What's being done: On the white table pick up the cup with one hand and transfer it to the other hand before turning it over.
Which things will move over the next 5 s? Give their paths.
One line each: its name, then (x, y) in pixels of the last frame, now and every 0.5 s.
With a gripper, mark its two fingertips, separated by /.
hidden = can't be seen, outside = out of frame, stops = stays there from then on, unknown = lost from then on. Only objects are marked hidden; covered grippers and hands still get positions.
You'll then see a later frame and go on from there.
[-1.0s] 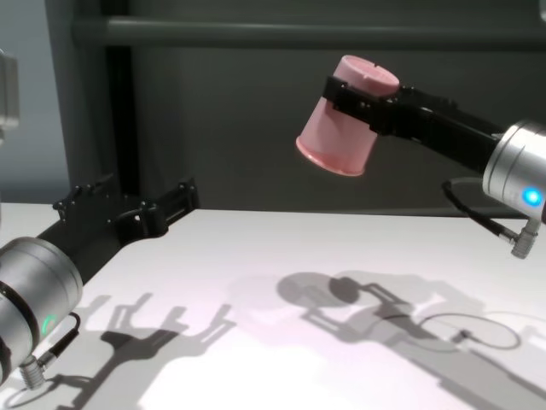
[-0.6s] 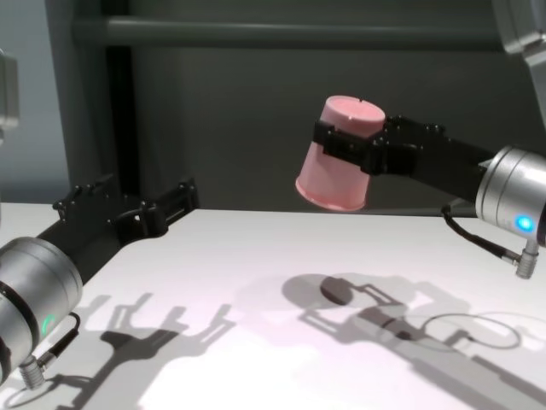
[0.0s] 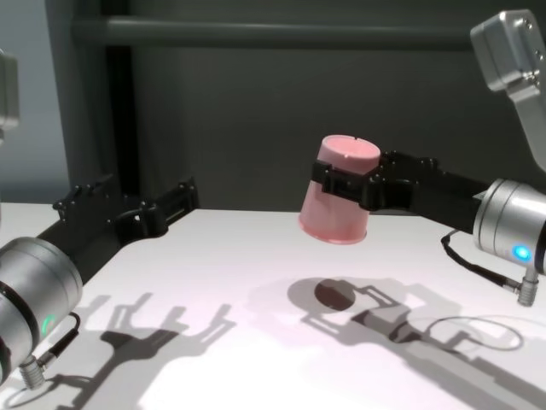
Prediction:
pink cup: (340, 190) (327, 210) (319, 232) (312, 255) (314, 266) (317, 280) stops
robot's right gripper: (315, 165)/(357, 154) (304, 187)/(345, 177) (293, 211)/(334, 200) (289, 227)/(331, 216) (288, 232)/(335, 220) (291, 213)/(344, 203) (334, 163)/(391, 157) (402, 152)/(465, 149) (443, 178)/(511, 176) (463, 197)/(533, 196) (459, 209)/(529, 207)

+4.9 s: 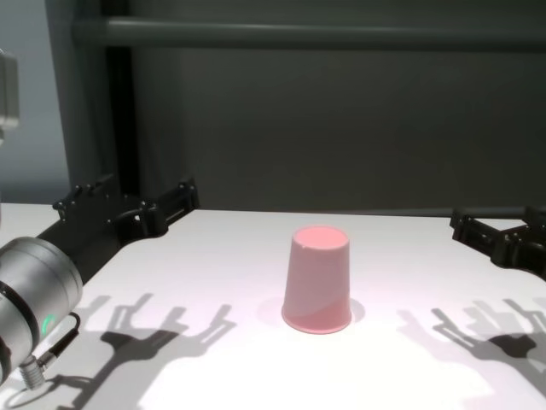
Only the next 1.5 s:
robot's right gripper: (461, 207)/(531, 205) (451, 215)/(521, 212) (445, 215)/(515, 212) (446, 214)/(516, 211)

